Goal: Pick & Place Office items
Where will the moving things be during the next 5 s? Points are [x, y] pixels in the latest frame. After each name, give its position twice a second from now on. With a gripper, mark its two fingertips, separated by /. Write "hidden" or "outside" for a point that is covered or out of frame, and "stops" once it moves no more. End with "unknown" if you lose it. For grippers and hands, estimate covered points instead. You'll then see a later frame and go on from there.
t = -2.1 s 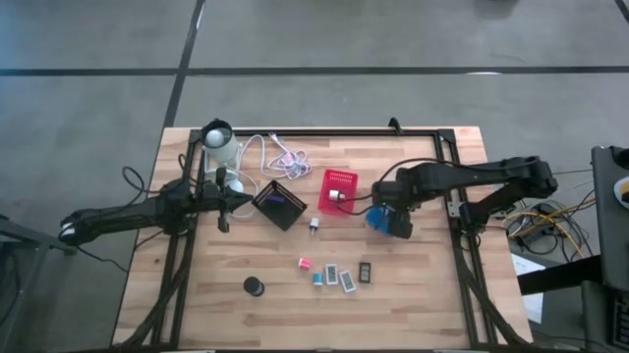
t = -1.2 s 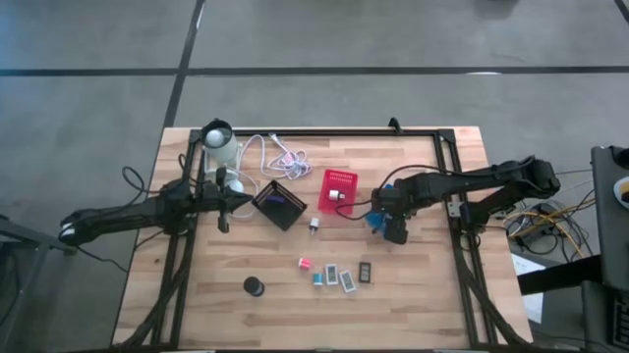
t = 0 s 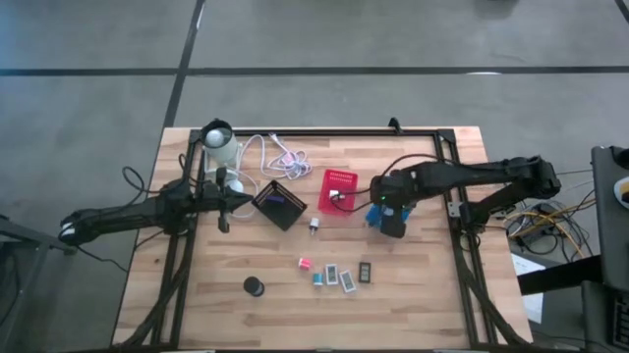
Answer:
robot's left gripper: [253, 197]/[253, 198] [253, 197]/[253, 198] [253, 197]/[253, 198] [253, 195]/[253, 196] [253, 195]/[253, 196] [253, 194]/[253, 195] [247, 181]/[247, 182] [276, 178]/[276, 178] [328, 216]/[327, 218] [354, 250]/[349, 256] [362, 275]/[350, 286]
robot's right gripper: [383, 220]/[386, 202] [380, 191]/[380, 184] [387, 198]/[387, 198] [397, 203]/[397, 203] [406, 203]/[406, 203] [401, 205]/[401, 205] [401, 206]/[401, 206] [401, 205]/[401, 205] [400, 206]/[400, 206] stops

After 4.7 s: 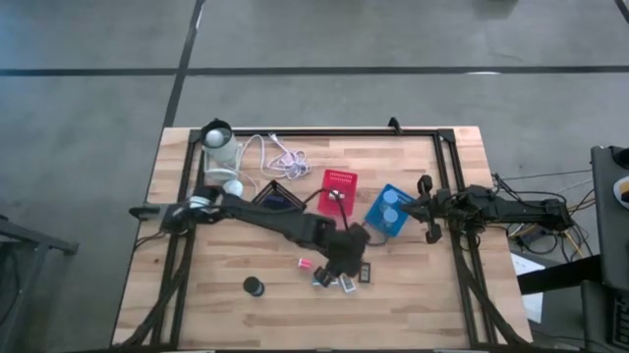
white digital thermometer: [347, 281] hidden hidden hidden hidden hidden [304, 208] [268, 183] [248, 177] [239, 176] [234, 174]
robot's left gripper: [362, 262]/[353, 272] [359, 281]/[346, 291] [357, 281]/[345, 291] [354, 281]/[344, 288] [355, 281]/[347, 286] [349, 248]/[341, 255] [297, 196]/[292, 207] [255, 167]/[256, 177] [240, 171]/[241, 179] [241, 177]/[241, 184] [240, 177]/[240, 185]

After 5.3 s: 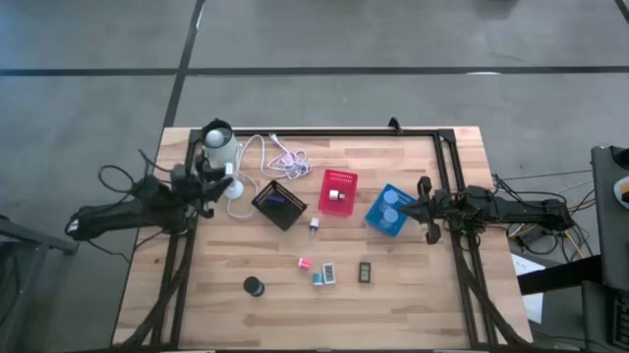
white digital thermometer: [229, 170] [258, 181] [288, 192] hidden hidden hidden hidden hidden hidden [279, 213] [279, 213]
robot's left gripper: [231, 168]/[232, 176] [247, 154]/[250, 164] [285, 184]/[286, 193] [288, 198]/[289, 206] [287, 204]/[287, 212] [287, 207]/[287, 215] [286, 207]/[285, 216] [287, 206]/[285, 218] [286, 192]/[284, 206] [273, 175]/[273, 183] [253, 188]/[253, 189]

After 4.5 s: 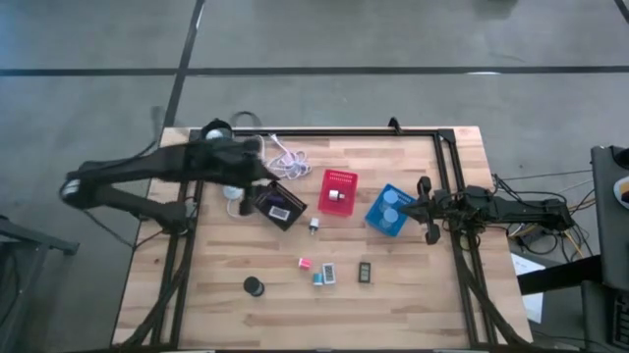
robot's left gripper: [273, 175]/[273, 183] [253, 188]/[253, 189] [250, 194]/[250, 194] [249, 196]/[249, 196] [252, 198]/[252, 198] [270, 215]/[270, 215] [298, 233]/[297, 238] [305, 250]/[302, 267] [308, 256]/[303, 276] [312, 257]/[306, 276] [311, 262]/[307, 272]

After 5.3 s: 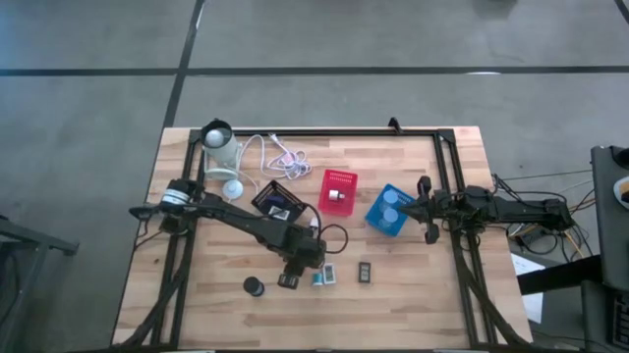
pink USB charger: hidden hidden [279, 233] [247, 216] [236, 208] [238, 208] [237, 208] [234, 203] [219, 182] [247, 155] [303, 156]
robot's left gripper: [307, 264]/[305, 272] [309, 257]/[306, 266] [278, 224]/[275, 235] [245, 206]/[243, 217] [243, 205]/[241, 214] [243, 204]/[242, 214] [243, 204]/[242, 214] [241, 200]/[240, 210] [227, 176]/[227, 186] [257, 147]/[260, 158] [320, 137]/[322, 147]

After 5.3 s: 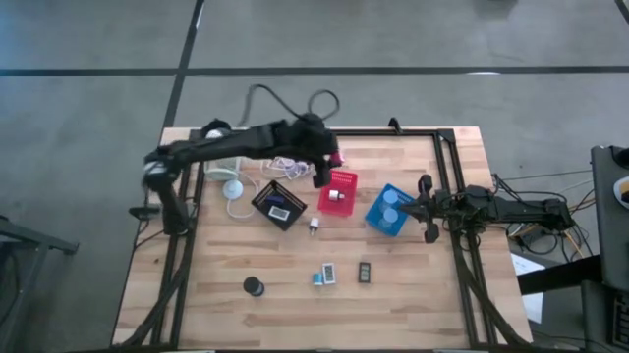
pink USB charger: [337, 157] [344, 181] [342, 186] stops
robot's left gripper: [337, 153]/[338, 161] [346, 173]/[347, 181] [344, 182]/[345, 189] [343, 183]/[344, 190] [343, 182]/[344, 190] [342, 179]/[343, 189] [332, 164]/[333, 177] [271, 152]/[271, 155] [239, 163]/[239, 163] [244, 187]/[244, 187] [245, 195]/[245, 196]

